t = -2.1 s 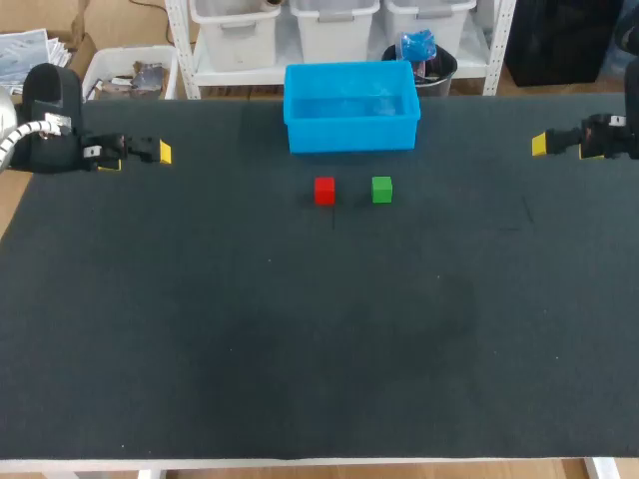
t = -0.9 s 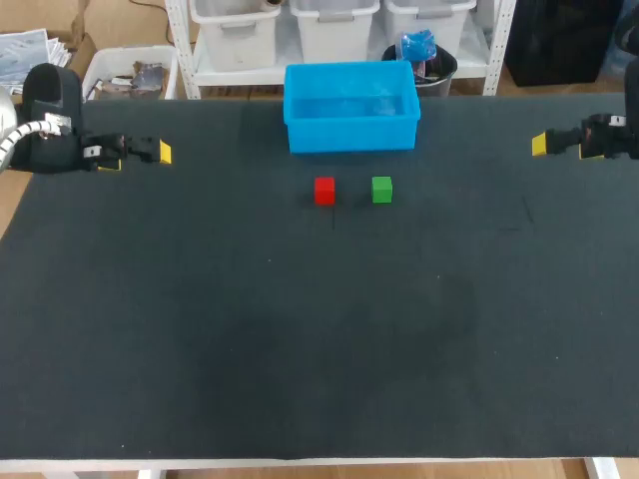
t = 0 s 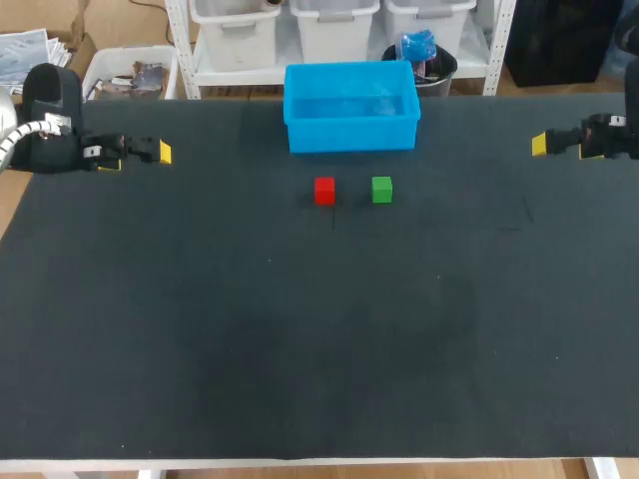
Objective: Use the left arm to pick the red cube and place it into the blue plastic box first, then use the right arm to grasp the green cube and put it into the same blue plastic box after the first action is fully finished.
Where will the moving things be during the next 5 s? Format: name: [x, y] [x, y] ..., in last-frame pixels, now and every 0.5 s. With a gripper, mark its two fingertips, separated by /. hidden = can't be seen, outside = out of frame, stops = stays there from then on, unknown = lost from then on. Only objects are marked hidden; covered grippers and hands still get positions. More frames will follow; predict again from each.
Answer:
robot's left gripper: [117, 163]/[165, 158] [134, 164]/[181, 158] [181, 159]/[231, 155] [206, 152]/[259, 148] [206, 152]/[260, 149] [235, 147]/[291, 145] [264, 147]/[320, 147] [282, 161]/[336, 162] [291, 175]/[344, 175] [293, 187]/[346, 189] [293, 194]/[345, 195]

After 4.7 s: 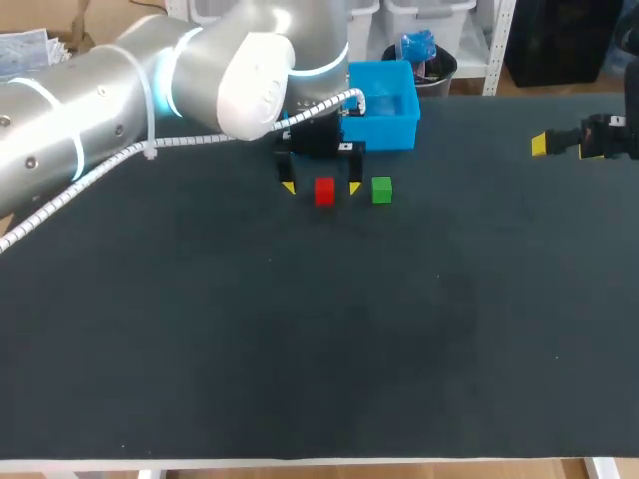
red cube: [324, 191] [324, 191] [323, 191] [324, 187] [323, 164] [318, 140] [311, 123] [305, 106] [311, 98] [318, 90] [323, 86]
robot's left gripper: [294, 190]/[346, 191] [292, 195]/[345, 196] [304, 194]/[335, 195] [312, 193]/[330, 194] [312, 169]/[330, 169] [307, 131]/[326, 132] [296, 110]/[314, 112] [291, 110]/[308, 113] [291, 98]/[308, 101] [305, 86]/[320, 89] [312, 89]/[327, 92]

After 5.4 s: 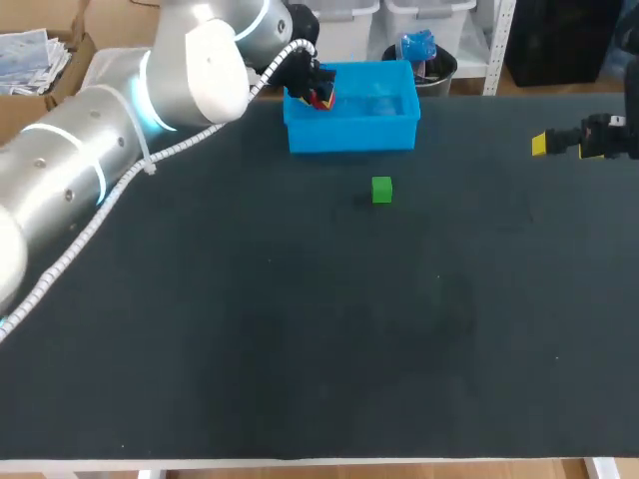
red cube: [321, 97] [329, 122] stops
robot's left gripper: [311, 101]/[325, 103] [310, 106]/[334, 110] [304, 82]/[348, 90] [284, 66]/[328, 76] [228, 83]/[272, 94] [165, 140]/[208, 154] [130, 167]/[170, 184] [135, 162]/[172, 181] stops
robot's right gripper: [538, 150]/[584, 153] [538, 150]/[584, 153] [538, 150]/[584, 153] [538, 150]/[584, 153] [538, 150]/[584, 153] [538, 150]/[584, 153] [538, 150]/[584, 153] [538, 150]/[584, 153] [515, 147]/[561, 147] [437, 151]/[488, 149] [428, 150]/[480, 147]

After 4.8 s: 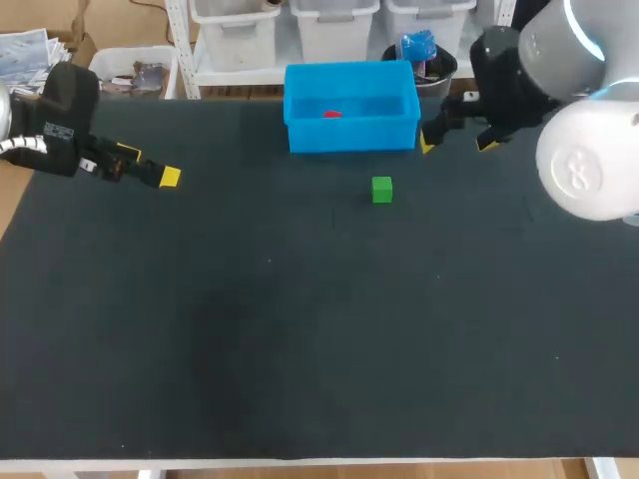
green cube: [381, 190] [381, 190] [381, 190] [381, 190] [381, 190] [381, 190] [381, 190] [381, 190] [382, 190] [385, 185] [385, 159]
robot's right gripper: [428, 149]/[480, 147] [428, 150]/[480, 147] [408, 152]/[464, 149] [385, 160]/[441, 155] [372, 168]/[428, 165] [373, 182]/[426, 179] [369, 187]/[421, 184] [366, 192]/[416, 187] [362, 195]/[412, 188] [376, 196]/[393, 194] [377, 164]/[395, 161]

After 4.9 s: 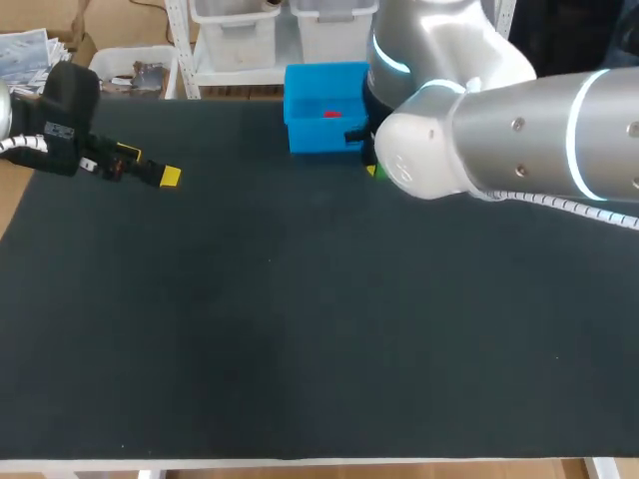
green cube: [385, 167] [385, 130] [388, 123] [389, 122] [391, 115] [385, 99] [379, 92] [376, 90] [375, 97] hidden hidden
robot's right gripper: [376, 174]/[393, 171] [375, 137]/[395, 135] [377, 127]/[396, 127] [378, 127]/[397, 126] [383, 121]/[401, 120] [375, 101]/[393, 101] [368, 95]/[385, 95] [367, 93]/[383, 93] [368, 104]/[385, 104] [363, 107]/[381, 108] [347, 100]/[393, 99]

